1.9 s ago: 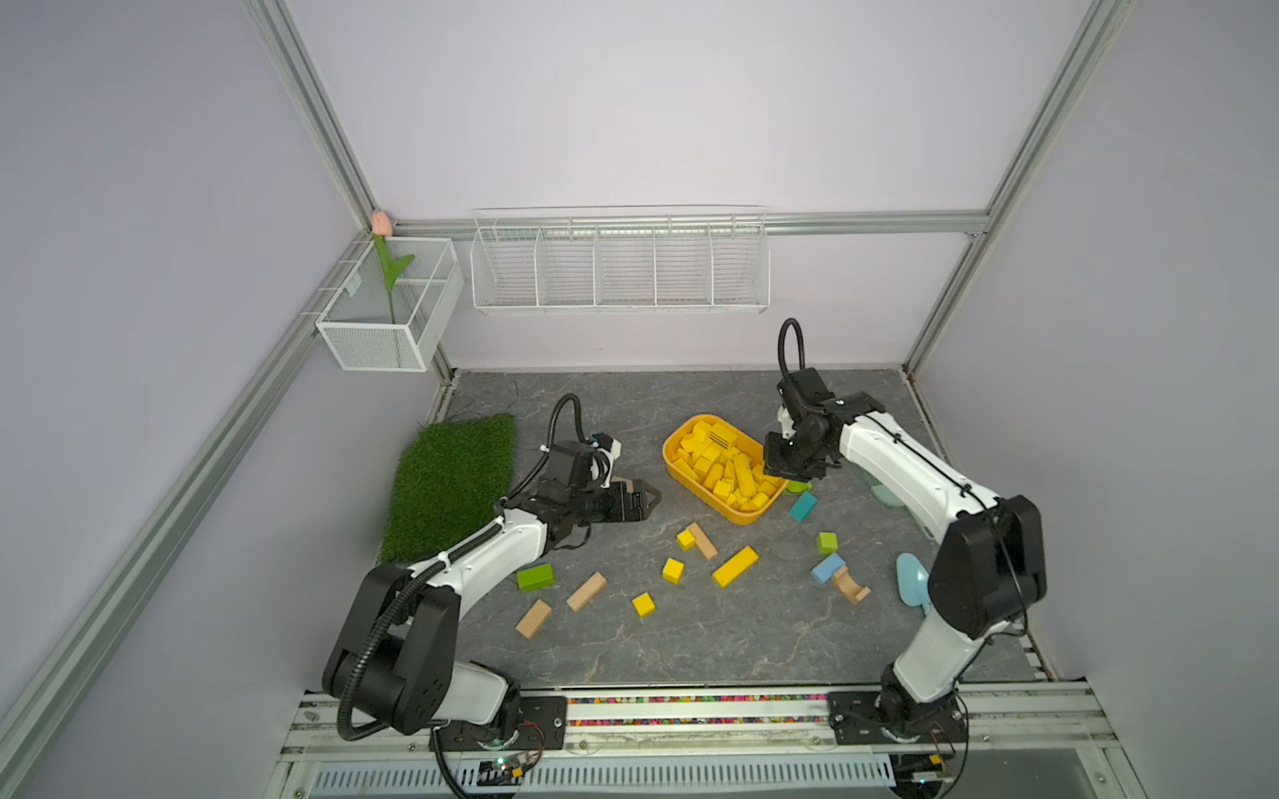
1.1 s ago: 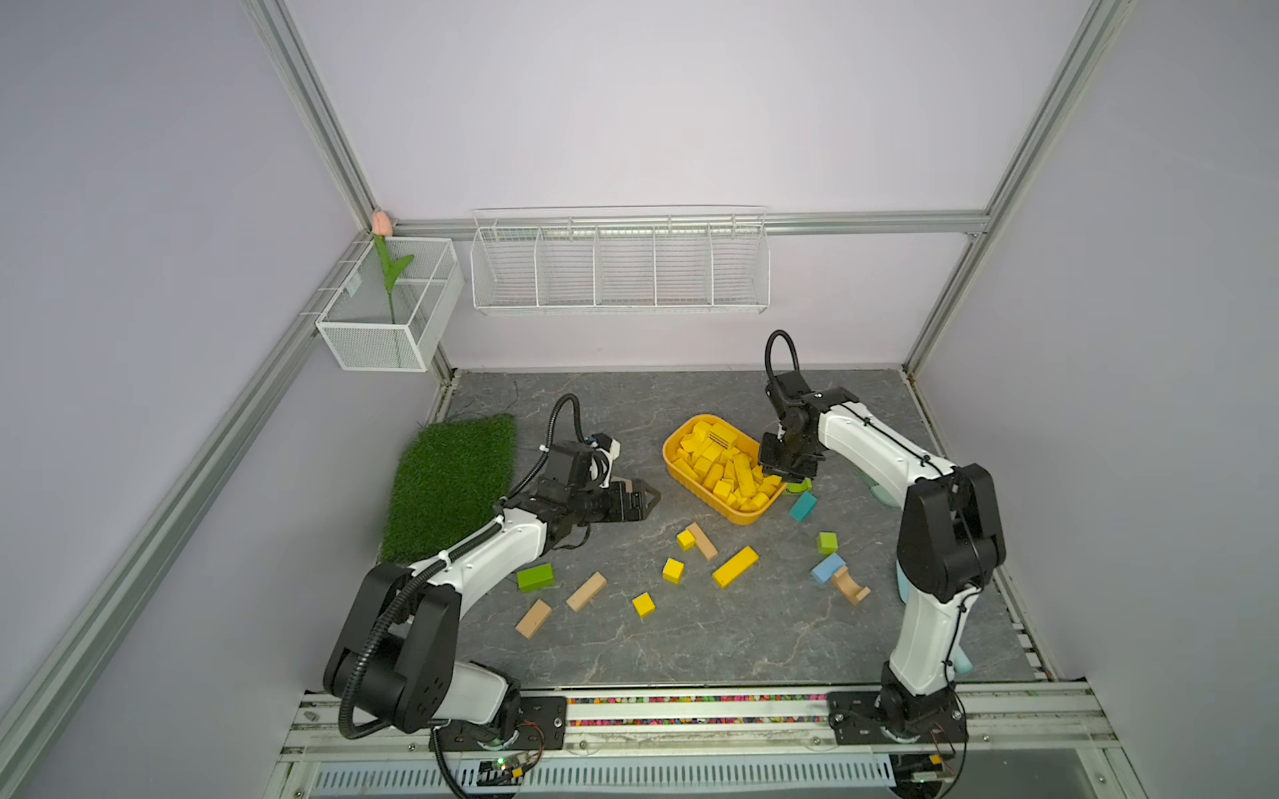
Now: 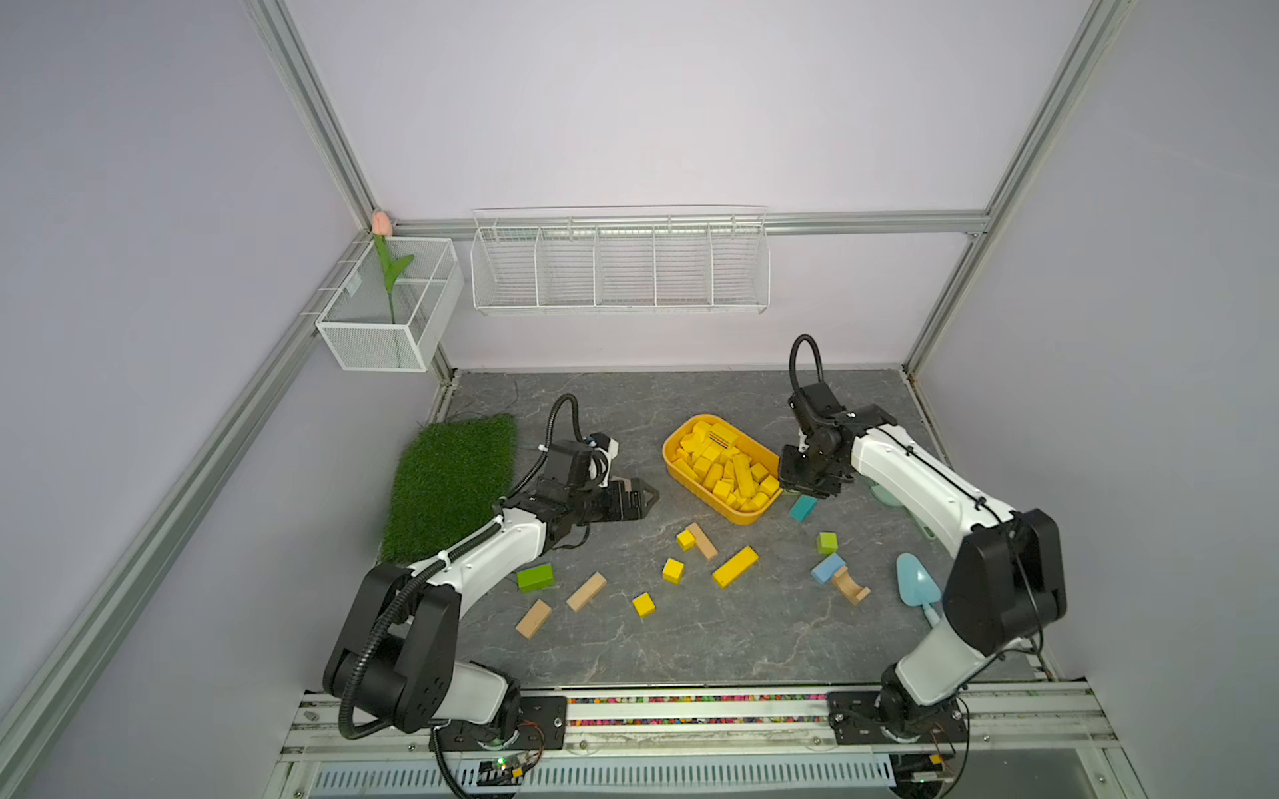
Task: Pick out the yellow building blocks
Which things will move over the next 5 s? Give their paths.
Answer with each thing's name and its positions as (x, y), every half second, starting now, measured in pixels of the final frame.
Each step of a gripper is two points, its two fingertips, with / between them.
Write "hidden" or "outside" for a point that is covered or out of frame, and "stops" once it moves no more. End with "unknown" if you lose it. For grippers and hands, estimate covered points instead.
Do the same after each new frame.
small yellow cube: (685, 539) (685, 539) (685, 539) hidden hidden hidden hidden hidden hidden (681, 463) (681, 463)
robot's left gripper: (617, 500)/(657, 496) (614, 504)/(657, 505) (644, 528)/(687, 533) (651, 540)/(689, 543) (665, 534)/(697, 538) (670, 538)/(690, 542) (671, 538)/(687, 541) (680, 507)/(697, 512) (692, 457)/(709, 462) (678, 449)/(696, 454) (672, 447)/(693, 454)
robot's right gripper: (782, 485)/(801, 490) (773, 558)/(793, 562) (758, 583)/(778, 584) (756, 580)/(776, 582) (756, 583)/(776, 584) (755, 583)/(776, 584) (756, 583)/(776, 584) (756, 581)/(777, 583) stops

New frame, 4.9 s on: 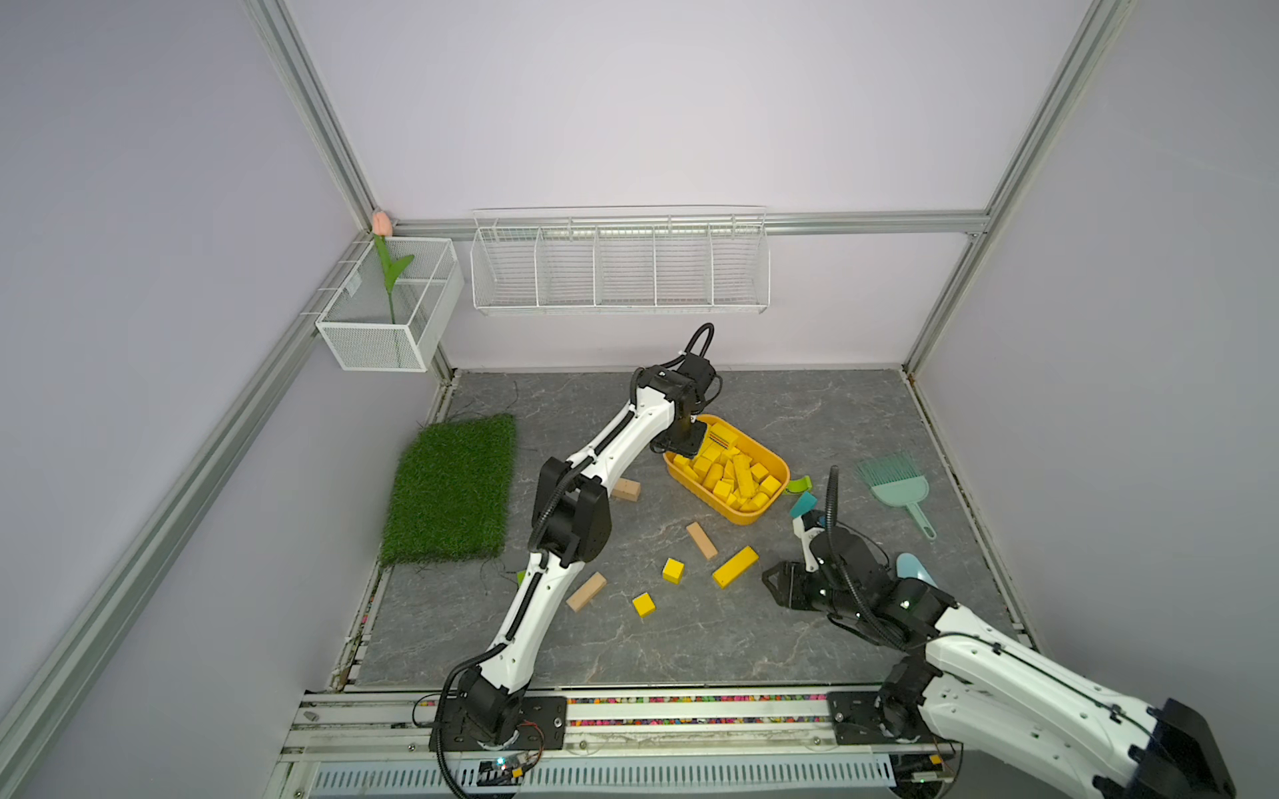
robot's left gripper: (673, 447)/(694, 454) (669, 450)/(691, 457) (650, 513)/(675, 519) (634, 526)/(660, 531) (629, 522)/(657, 526) stops
robot's right gripper: (763, 577)/(784, 579) (763, 577)/(785, 579) (756, 582)/(778, 584) (748, 562)/(773, 571) (733, 556)/(759, 570) (721, 566)/(745, 578) (718, 566)/(740, 578) (720, 567)/(742, 577) (722, 550)/(740, 553) (709, 568)/(713, 568) (728, 586)/(733, 586)

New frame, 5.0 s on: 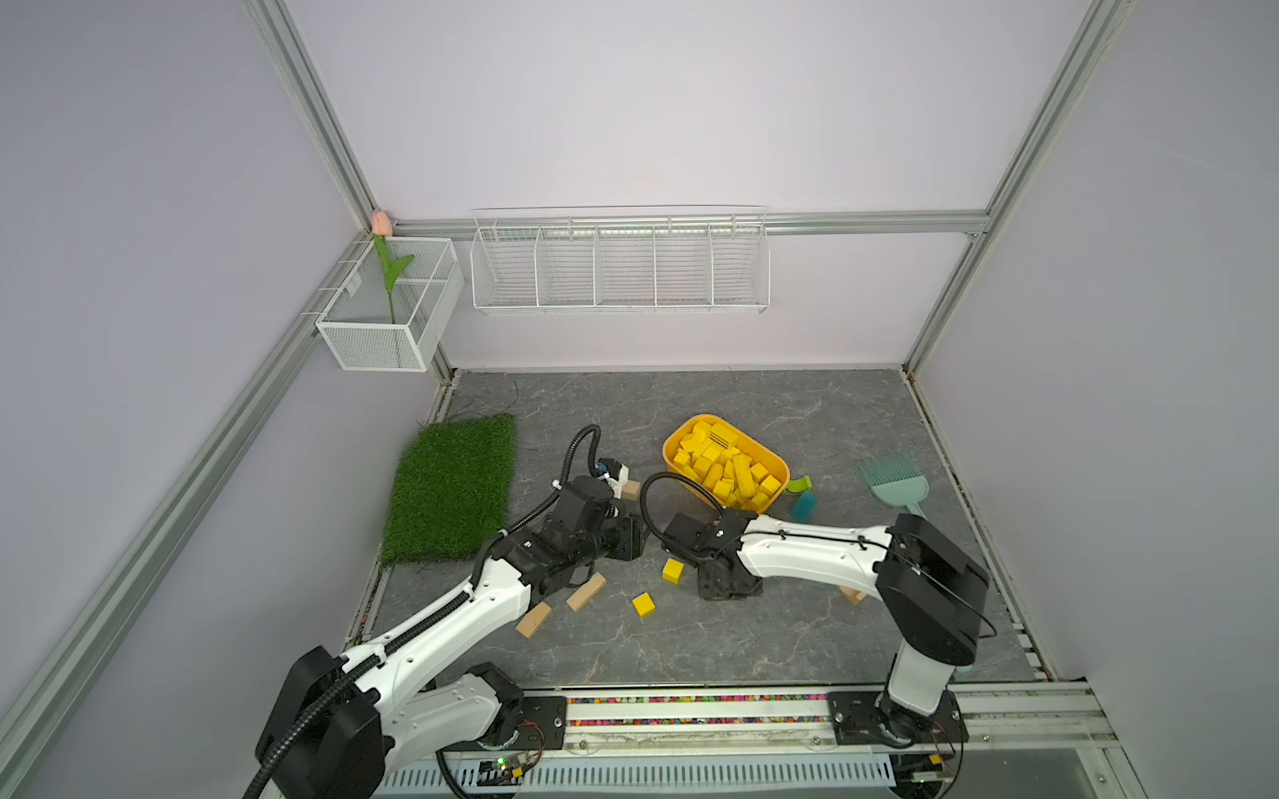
robot's right gripper: (728, 586)/(733, 586) (729, 584)/(760, 581) (728, 583)/(755, 581) (729, 585)/(749, 583) (731, 585)/(746, 584) (723, 543)/(738, 541) (728, 485)/(742, 479) (721, 465)/(733, 457) (722, 463)/(733, 456) (719, 469)/(735, 460) (743, 493)/(762, 486)

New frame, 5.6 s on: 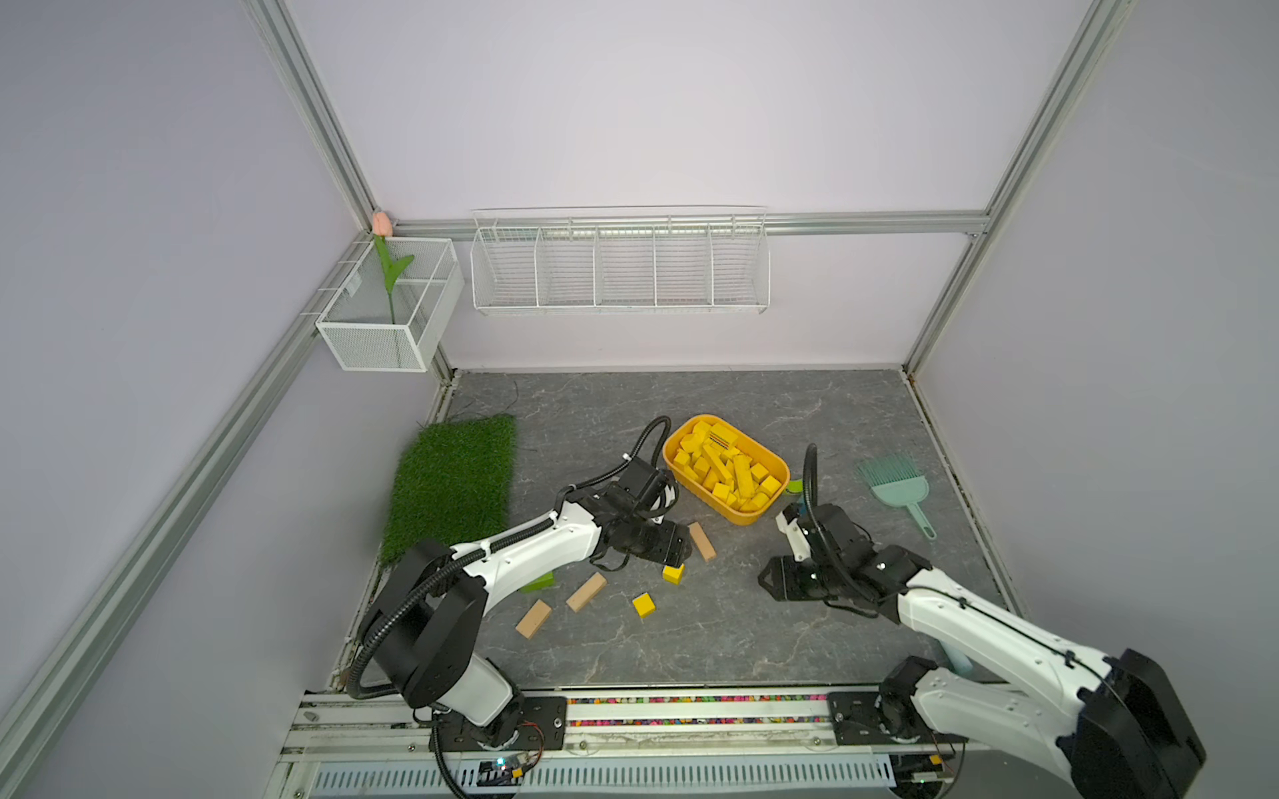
small yellow cube: (671, 569) hidden hidden hidden hidden hidden hidden hidden hidden (614, 439) (611, 444)
robot's left gripper: (653, 544)/(690, 553) (651, 562)/(688, 574) (656, 562)/(689, 575) (662, 565)/(687, 575) (664, 568)/(684, 576) (664, 566)/(681, 573) (680, 501)/(698, 507) (699, 421)/(719, 426) (667, 459)/(689, 461) (600, 424)/(626, 415) (603, 419)/(626, 413)
robot's right gripper: (759, 580)/(779, 579) (754, 575)/(775, 576) (753, 578)/(774, 579) (753, 578)/(774, 579) (753, 578)/(774, 579) (775, 557)/(800, 559) (859, 489)/(916, 501) (913, 488)/(973, 502) (801, 536)/(855, 532) (787, 540)/(836, 534) (792, 544)/(840, 539)

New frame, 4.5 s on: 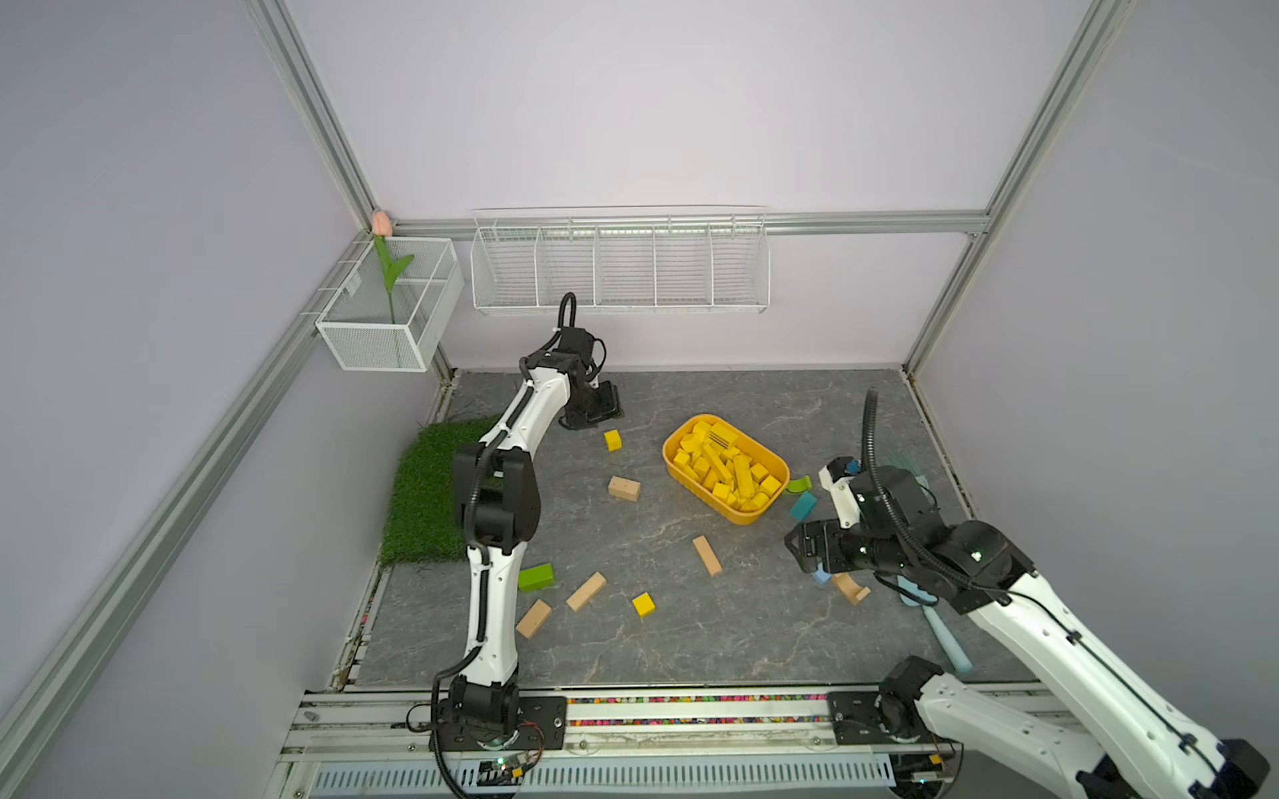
yellow plastic bin: (725, 469) (725, 469) (725, 469) (725, 469) (725, 469) (725, 469) (725, 469) (725, 469) (724, 470) (713, 471) (671, 481)
small yellow block: (769, 485) (769, 485) (769, 485) (769, 485) (769, 485) (769, 485) (769, 485) (769, 485) (768, 485) (757, 479) (719, 475)
long yellow block: (717, 463) (717, 463) (717, 463) (717, 463) (717, 463) (717, 463) (717, 463) (717, 463) (716, 464) (707, 469) (671, 479)
small yellow cube: (614, 439) (611, 444) (608, 449) (606, 454) (611, 457) (641, 440) (689, 444) (698, 461) (699, 465) hidden hidden
robot's left gripper: (600, 424)/(626, 415) (603, 419)/(626, 413) (610, 432)/(632, 426) (603, 451)/(625, 446) (604, 460)/(619, 457) (643, 424)/(657, 422) (695, 436)/(708, 436) (698, 453)/(712, 454) (690, 463)/(716, 464) (669, 478)/(694, 480) (632, 503)/(656, 502)

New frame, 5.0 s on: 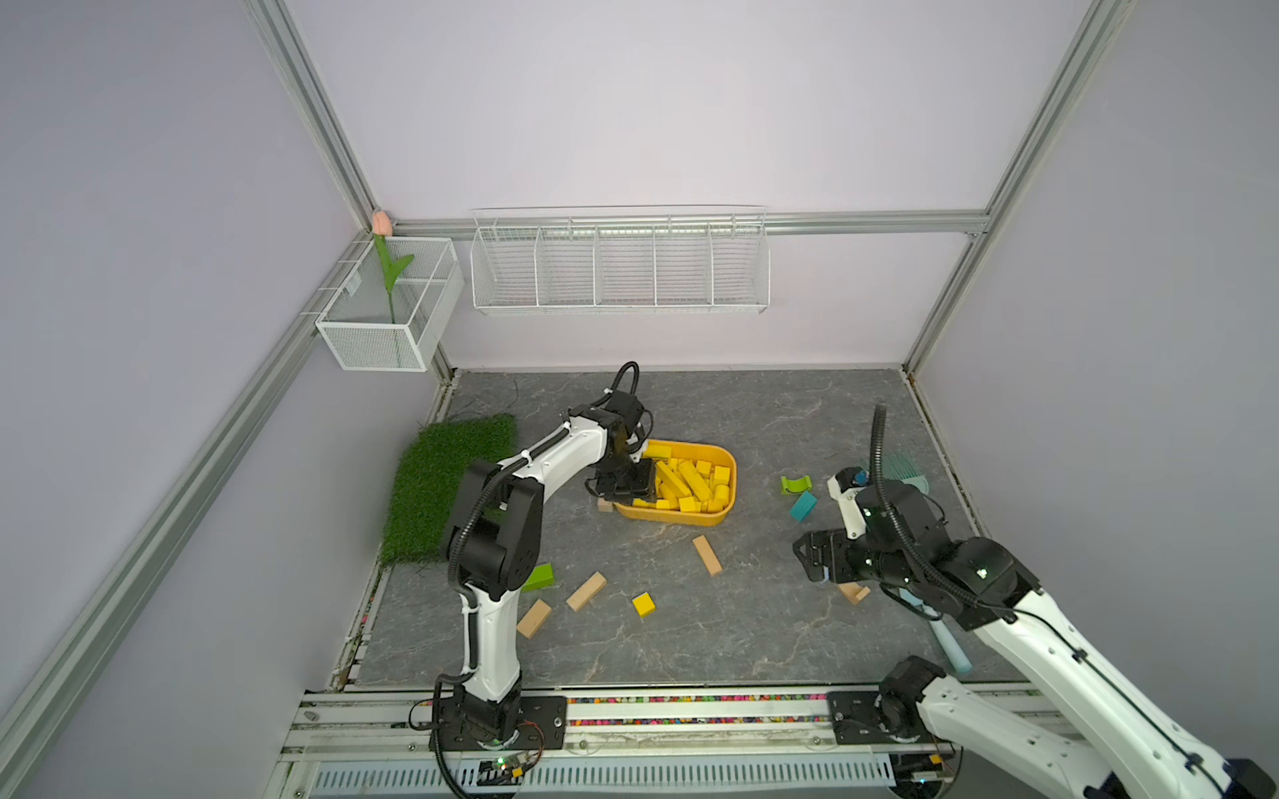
yellow plastic bin: (671, 481) (650, 512) (646, 525) stops
small yellow block: (719, 475) (683, 486) (679, 493) (679, 493) (679, 493) (679, 493) (679, 493) (679, 493) (679, 493) (679, 493) hidden
long yellow block: (671, 479) (648, 512) (644, 526) stops
short wooden block: (605, 499) hidden hidden (578, 501) stops
robot's left gripper: (632, 503)/(656, 502) (618, 557)/(643, 554) (611, 524)/(645, 520) (571, 533)/(612, 527) (569, 529)/(610, 520) (556, 533)/(595, 516) stops
robot's right gripper: (795, 547)/(844, 541) (787, 549)/(836, 543) (717, 607)/(758, 585) (649, 631)/(685, 606) (625, 622)/(651, 605) (635, 619)/(654, 608) (635, 615)/(651, 606) (635, 612)/(649, 604) (672, 614)/(686, 606) (700, 575)/(715, 569) (682, 536)/(696, 530)

